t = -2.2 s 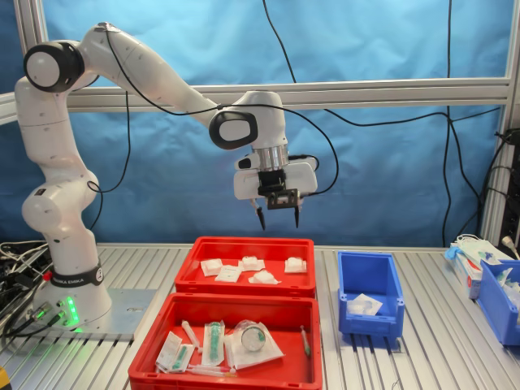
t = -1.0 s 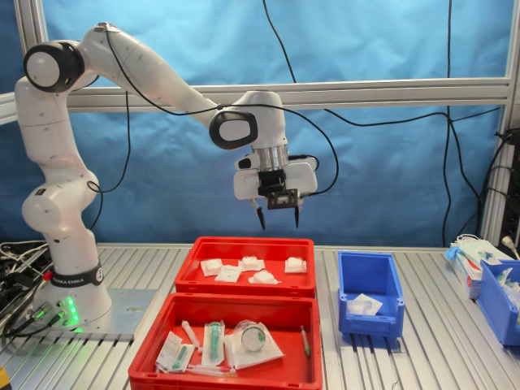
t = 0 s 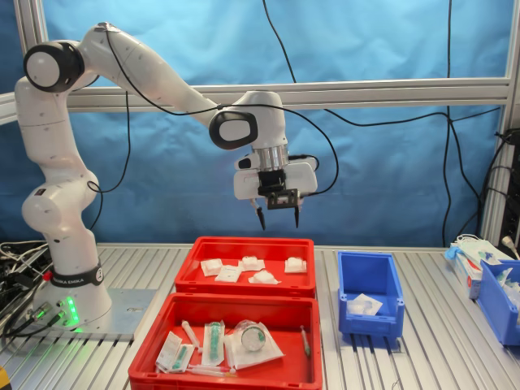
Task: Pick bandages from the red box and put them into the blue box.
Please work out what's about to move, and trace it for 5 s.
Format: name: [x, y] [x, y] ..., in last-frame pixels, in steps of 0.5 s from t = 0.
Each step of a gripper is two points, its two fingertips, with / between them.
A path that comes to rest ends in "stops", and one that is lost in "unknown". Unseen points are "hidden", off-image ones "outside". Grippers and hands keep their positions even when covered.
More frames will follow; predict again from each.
gripper: [265, 225]/[297, 222] [265, 225]/[297, 222] [265, 225]/[297, 222] [265, 225]/[297, 222] [265, 225]/[297, 222] [265, 225]/[297, 222] [258, 229]/[290, 227] [247, 229]/[277, 229] [252, 236]/[279, 234] [246, 250]/[272, 250] [243, 251]/[268, 250]

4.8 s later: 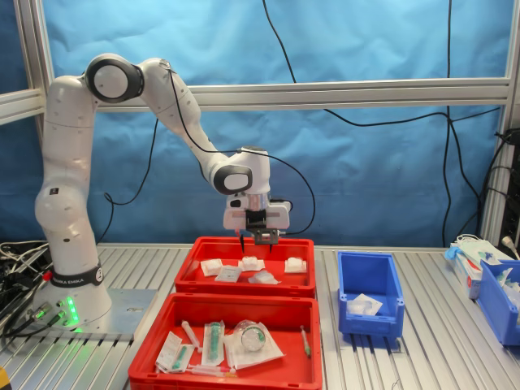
white wrapped bandage: [251, 264] [251, 264] [251, 264] [251, 264] [251, 264] [251, 264] [252, 264] [254, 264] [258, 262] [266, 245] [276, 230]
gripper: [243, 250]/[269, 250] [245, 254]/[270, 252] [241, 260]/[265, 258] [240, 259]/[264, 258] [238, 263]/[262, 261] [238, 263]/[262, 261] [240, 263]/[259, 261] [246, 261]/[257, 260] [254, 259]/[257, 258] [263, 241]/[266, 241] [272, 227]/[275, 226]

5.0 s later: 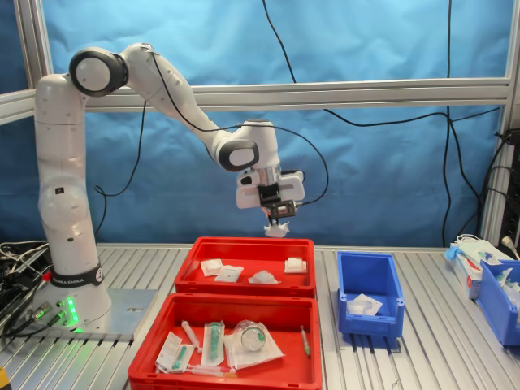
white wrapped bandage: [276, 230] [305, 215] [334, 208] [362, 220] [376, 231] [374, 225] [374, 222] [374, 222] [372, 240] [368, 284] [367, 293]
gripper: [272, 227]/[275, 226] [301, 211]/[305, 210] [331, 199]/[335, 198] [358, 216]/[362, 215] [373, 227]/[377, 226] [370, 220]/[374, 219] [368, 216]/[372, 215] [368, 216]/[372, 215] [368, 216]/[372, 215] [362, 218]/[378, 214] [356, 219]/[384, 213]

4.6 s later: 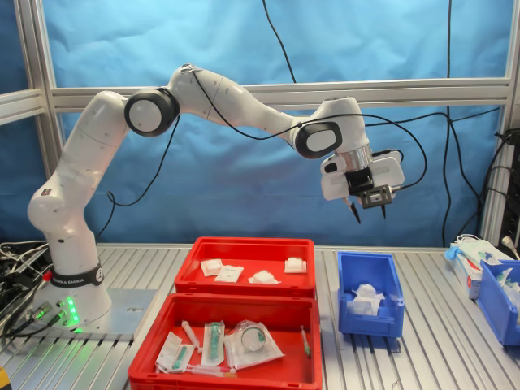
gripper: [360, 218]/[380, 214] [355, 219]/[385, 212] [355, 218]/[384, 212] [350, 211]/[379, 203] [336, 199]/[365, 191] [310, 194]/[339, 188] [288, 209]/[318, 207] [269, 225]/[300, 227] [253, 226]/[285, 225] stops

